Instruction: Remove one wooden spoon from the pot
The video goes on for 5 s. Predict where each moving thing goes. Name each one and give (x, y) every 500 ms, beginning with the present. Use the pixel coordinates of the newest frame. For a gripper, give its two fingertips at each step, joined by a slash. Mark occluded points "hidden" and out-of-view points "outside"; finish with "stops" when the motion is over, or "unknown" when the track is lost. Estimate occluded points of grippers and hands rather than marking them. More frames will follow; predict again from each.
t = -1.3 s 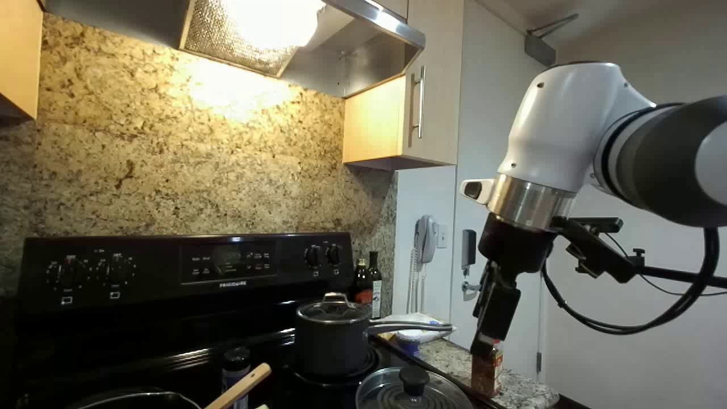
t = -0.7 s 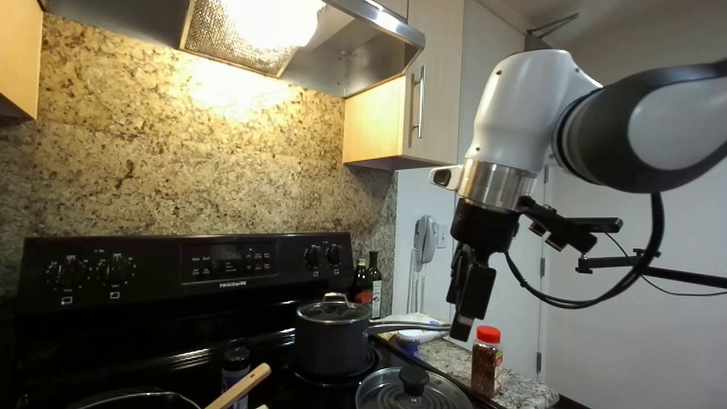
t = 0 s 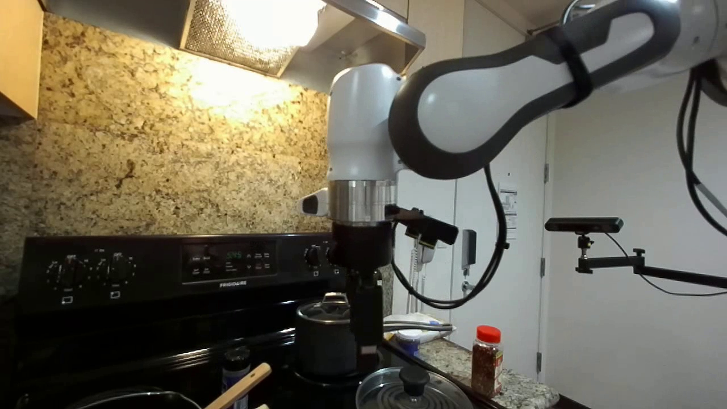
slotted wooden spoon: (260, 407) (260, 407) (260, 407) (256, 405) (253, 403) (250, 402) (196, 391) (194, 328) (245, 320) (299, 332) (315, 364)
gripper: (359, 332)/(366, 369) (318, 364)/outside (281, 372)/outside (259, 390)/outside outside outside (250, 378)/(248, 392) (285, 312)/(282, 322) (324, 308)/(318, 316) (362, 363)/(354, 370) (378, 401)/(368, 408)

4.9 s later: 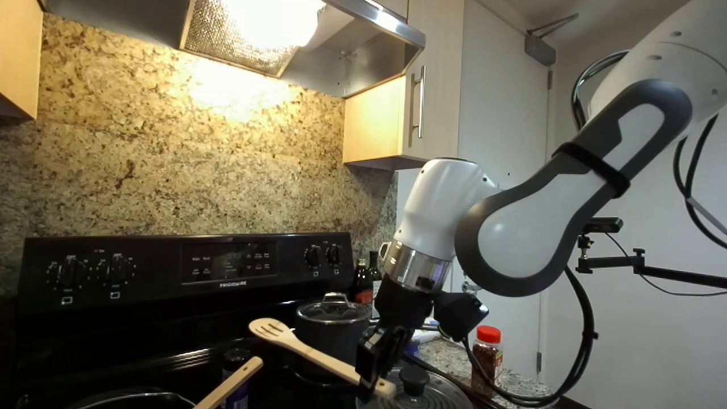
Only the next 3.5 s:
slotted wooden spoon: (317, 356) (309, 388) (304, 394) (299, 398) (300, 399) (306, 398) (312, 397) (312, 396)
gripper: (372, 390)/(363, 397) outside outside outside outside outside (401, 371)/outside (410, 325)/(388, 369)

